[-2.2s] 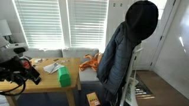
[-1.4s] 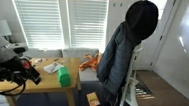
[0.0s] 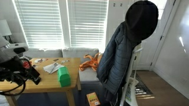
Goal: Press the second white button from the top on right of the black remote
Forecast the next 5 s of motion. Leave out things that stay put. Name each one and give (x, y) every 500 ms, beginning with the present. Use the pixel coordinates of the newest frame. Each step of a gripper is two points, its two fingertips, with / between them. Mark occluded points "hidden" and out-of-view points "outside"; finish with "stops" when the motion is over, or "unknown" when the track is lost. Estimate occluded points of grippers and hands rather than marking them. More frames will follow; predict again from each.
gripper: (38, 83)/(24, 84) (38, 83)/(24, 84) (35, 81)/(19, 83) (25, 71)/(6, 76) (24, 67)/(6, 72) (29, 68)/(18, 72) (25, 71)/(23, 71) (25, 70)/(25, 70) (26, 71)/(26, 71) (27, 73)/(27, 73) (30, 73)/(30, 73)

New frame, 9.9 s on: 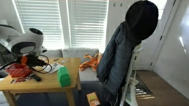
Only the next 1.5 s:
gripper: (31, 69)/(30, 69) (37, 68)/(30, 69) (36, 67)/(22, 68) (36, 68)/(22, 68)

